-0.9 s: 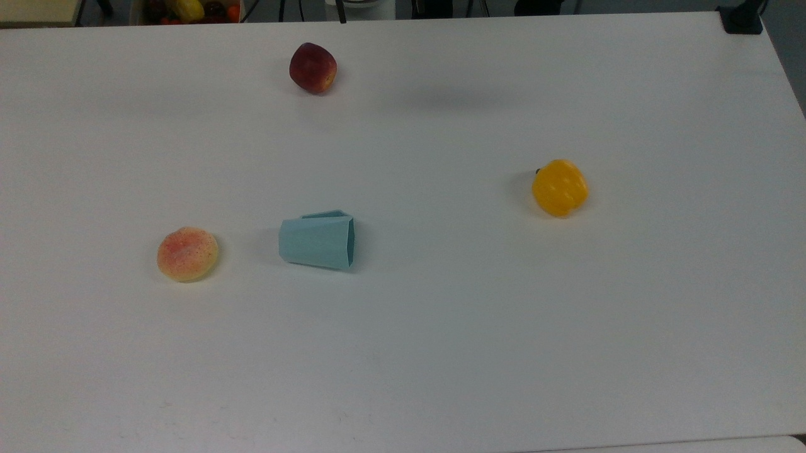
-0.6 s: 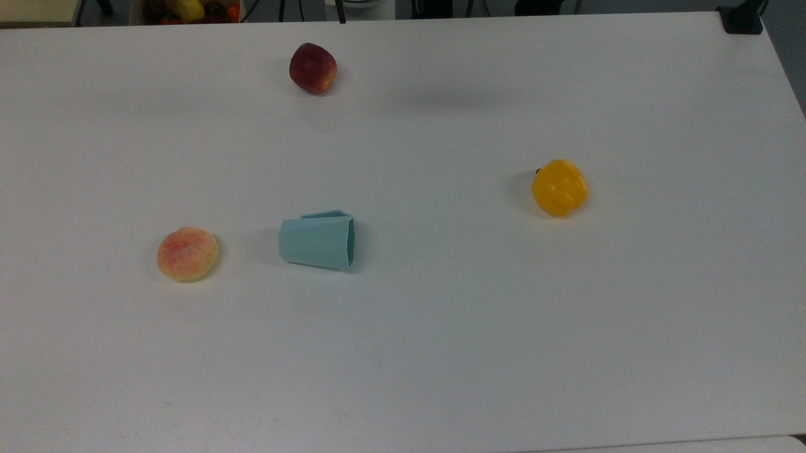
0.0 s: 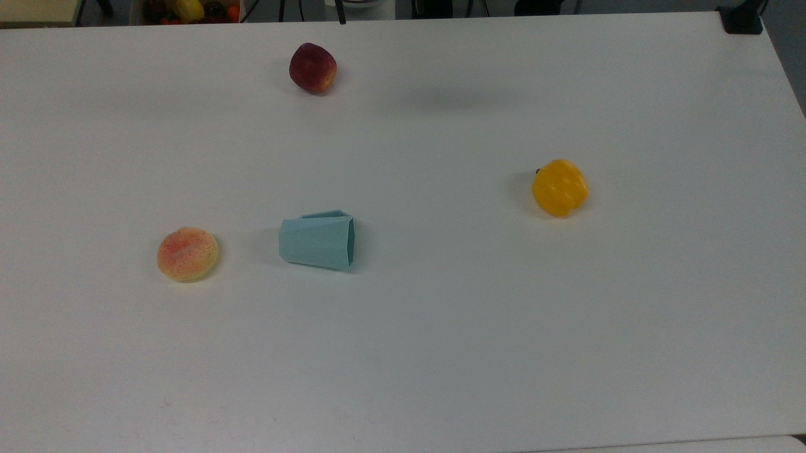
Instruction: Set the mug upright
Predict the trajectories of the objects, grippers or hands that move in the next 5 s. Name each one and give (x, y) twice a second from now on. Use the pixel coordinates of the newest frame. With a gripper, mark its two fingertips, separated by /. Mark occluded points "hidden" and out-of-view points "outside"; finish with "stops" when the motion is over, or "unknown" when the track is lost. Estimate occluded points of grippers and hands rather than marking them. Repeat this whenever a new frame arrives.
teal hexagonal mug: (319, 242) (319, 242) (319, 242) (319, 242) (319, 242) (319, 242) (318, 242) (313, 241) (297, 240) (305, 238) (325, 223)
gripper: (348, 20)/(417, 12) (346, 20)/(415, 12) (334, 22)/(403, 16) (296, 51)/(365, 66) (316, 120)/(376, 149) (335, 186)/(387, 216) (328, 215)/(376, 242) (281, 217)/(327, 247) (271, 226)/(294, 242) (278, 227)/(290, 235) (298, 218)/(302, 220)

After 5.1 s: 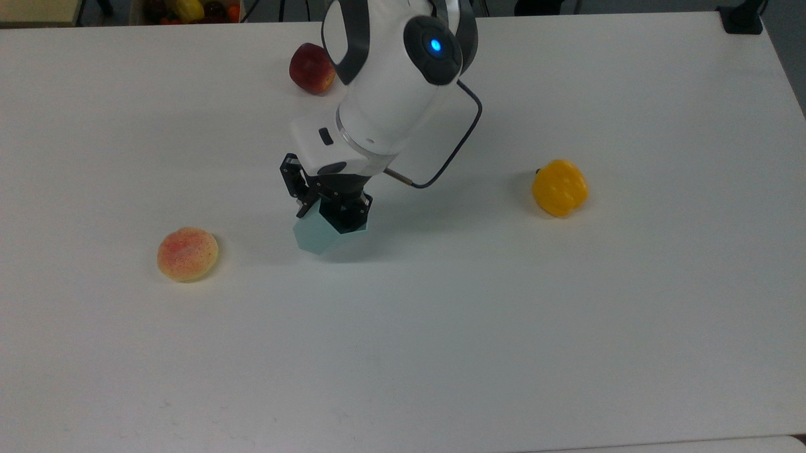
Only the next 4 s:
teal hexagonal mug: (329, 219) (356, 158) (372, 140) (380, 170) (389, 182) stops
gripper: (303, 212)/(307, 215) (326, 156)/(332, 157) (344, 154)/(349, 153) (360, 188)/(365, 186) (369, 202)/(378, 199) (345, 191)/(395, 177) (325, 33)/(393, 25) outside outside

